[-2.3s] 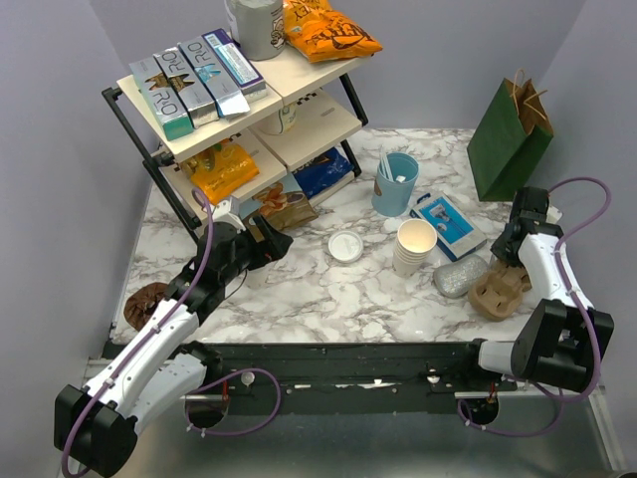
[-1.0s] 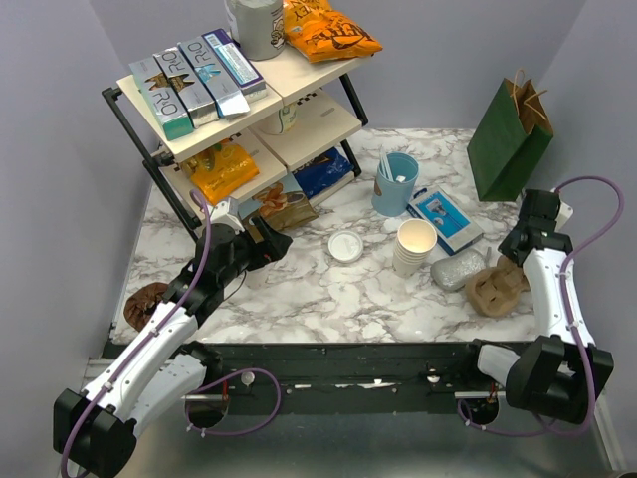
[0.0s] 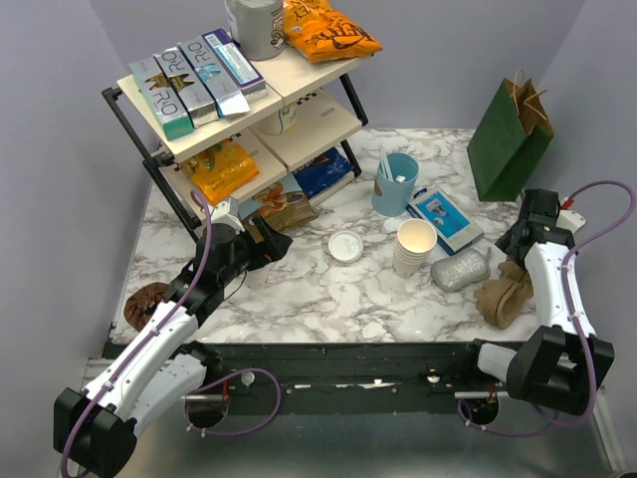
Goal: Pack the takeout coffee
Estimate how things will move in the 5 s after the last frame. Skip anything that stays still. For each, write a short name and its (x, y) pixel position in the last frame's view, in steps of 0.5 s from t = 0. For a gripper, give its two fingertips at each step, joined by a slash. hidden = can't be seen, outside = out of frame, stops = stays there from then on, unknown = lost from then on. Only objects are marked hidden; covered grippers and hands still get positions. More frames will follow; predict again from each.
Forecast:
brown cardboard cup carrier: (507, 294) (504, 264) (499, 216) (443, 221) (354, 263) (333, 281) (328, 296) (334, 298) (345, 280) (340, 285) (338, 292)
robot's left gripper: (264, 246)/(290, 238) (266, 247)/(291, 239) (265, 246)/(290, 237) (255, 245)/(280, 236) (224, 262)/(249, 250) (227, 269)/(253, 255) (232, 270)/(258, 256) (233, 271)/(259, 257) (231, 271)/(257, 257) (232, 272)/(258, 257) (249, 275)/(274, 264)
robot's right gripper: (513, 254)/(540, 278) (505, 278)/(520, 293) (520, 249)/(532, 260) (418, 180)/(436, 176) (336, 264)/(347, 250) (336, 284)/(345, 272) (318, 314)/(336, 294) (324, 305)/(334, 294) (333, 301)/(351, 283) (313, 317)/(336, 295) (318, 317)/(344, 294)

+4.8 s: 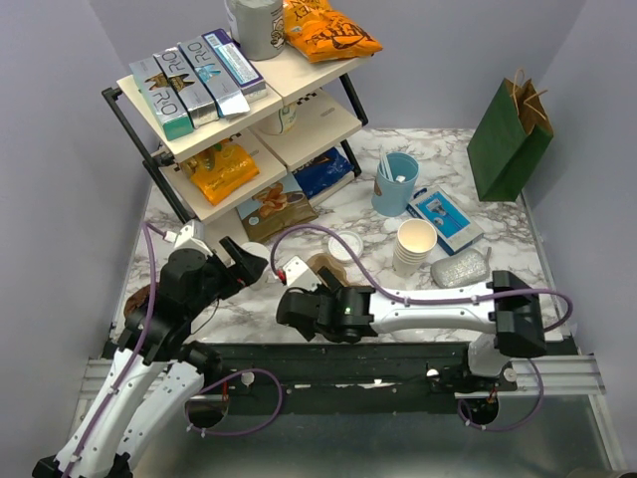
robot's left gripper: (240, 274)/(266, 261) (275, 286)/(302, 281) (304, 290)/(334, 290) (306, 290)/(335, 289) (290, 292)/(320, 287) (219, 281)/(248, 260) (217, 276)/(242, 254) (223, 276)/(245, 256) (225, 269)/(246, 249) stops
robot's right gripper: (306, 318)/(332, 294) (342, 308)/(370, 293) (350, 302)/(378, 293) (348, 305)/(375, 295) (347, 300)/(373, 291) (292, 259)/(318, 249) (260, 256)/(282, 249) (254, 262)/(268, 257) (250, 260)/(263, 256) (254, 259)/(268, 255) (258, 257)/(271, 255)

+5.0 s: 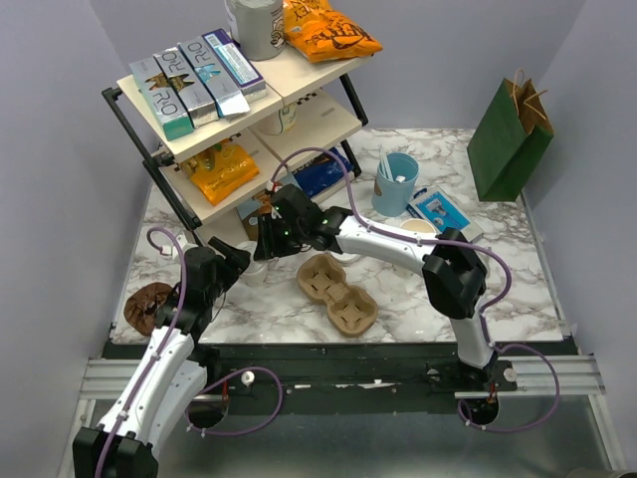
white lidded coffee cup: (254, 264) (260, 264) (264, 265) stops
robot's left gripper: (229, 270)/(246, 252) (244, 267)/(254, 256) (250, 285)/(269, 268) (249, 279)/(268, 261) (241, 268)/(255, 250) (247, 261)/(253, 252) (246, 261)/(248, 257) (241, 277)/(253, 261) (241, 278)/(255, 260) (250, 279)/(260, 265) (252, 276)/(258, 266)
robot's right gripper: (258, 257)/(271, 255) (269, 257)/(278, 255) (271, 252)/(281, 246) (272, 255)/(278, 246) (269, 255)/(274, 245) (268, 255)/(274, 246) (267, 254)/(279, 243) (270, 253)/(292, 241) (269, 258)/(292, 251) (270, 269)/(285, 266) (271, 266)/(280, 264)

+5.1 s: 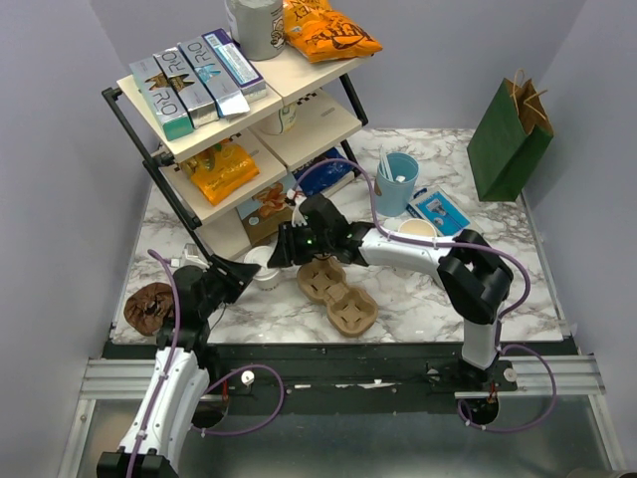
robot's left gripper: (251, 275)/(257, 265) (239, 269)/(256, 250) (227, 262)/(248, 246) (277, 289)/(300, 282) (306, 294)/(332, 290) (310, 302)/(338, 299) (317, 304)/(336, 302) (323, 301)/(329, 301) stops
robot's right gripper: (271, 266)/(280, 263) (260, 249)/(282, 244) (295, 257)/(320, 247) (330, 276)/(355, 268) (345, 294)/(368, 286) (347, 302)/(367, 295) (346, 306)/(363, 300) (347, 306)/(364, 300) (346, 308)/(360, 305) (338, 300)/(352, 302) (345, 300)/(361, 300)

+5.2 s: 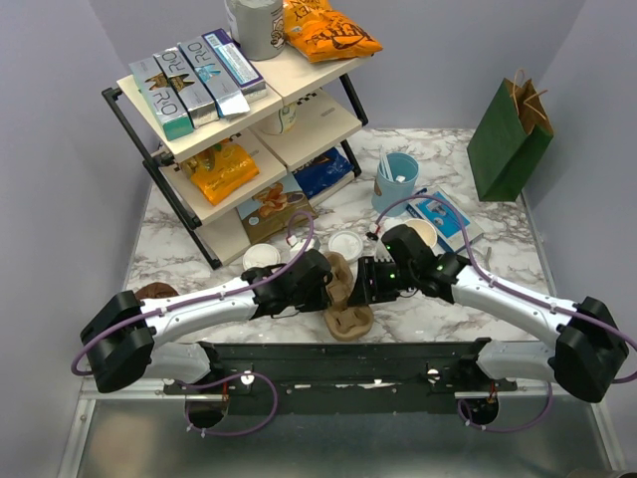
robot's left gripper: (327, 301)/(329, 301) (328, 302)/(330, 301) (313, 293)/(341, 291) (312, 298)/(338, 302) (322, 304)/(348, 318) (339, 304)/(361, 326) (352, 305)/(370, 325) (356, 308)/(370, 323) (358, 312)/(369, 325) (366, 321)/(366, 321) (363, 315)/(363, 315)
robot's right gripper: (349, 303)/(362, 301) (355, 308)/(365, 305) (360, 307)/(360, 307) (360, 304)/(360, 304) (361, 304)/(361, 304) (361, 304)/(361, 304) (360, 304)/(360, 304) (360, 304)/(360, 304) (360, 304)/(360, 304) (360, 302)/(360, 302) (359, 292)/(367, 295)

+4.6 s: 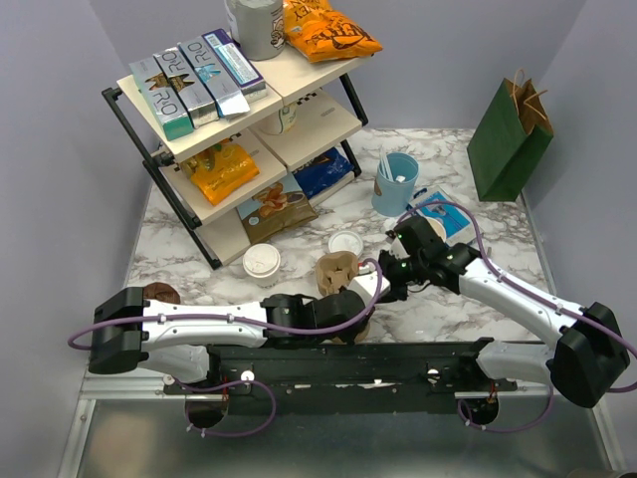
brown cardboard cup carrier: (343, 297) (339, 295) (335, 293) stops
robot's left gripper: (366, 320)/(366, 320) (360, 314)/(360, 314) (356, 307)/(356, 307) (351, 307)/(351, 307) (351, 307)/(351, 307) (350, 310)/(350, 310) (347, 313)/(347, 313) (349, 307)/(349, 307) stops
robot's right gripper: (360, 302)/(360, 302) (361, 288)/(370, 290) (368, 289)/(374, 289) (362, 298)/(367, 299) (356, 299)/(361, 300) (354, 302)/(358, 303) (350, 309)/(355, 310) (353, 316)/(357, 317) (354, 305)/(361, 306) (355, 303)/(364, 303) (355, 300)/(364, 301)

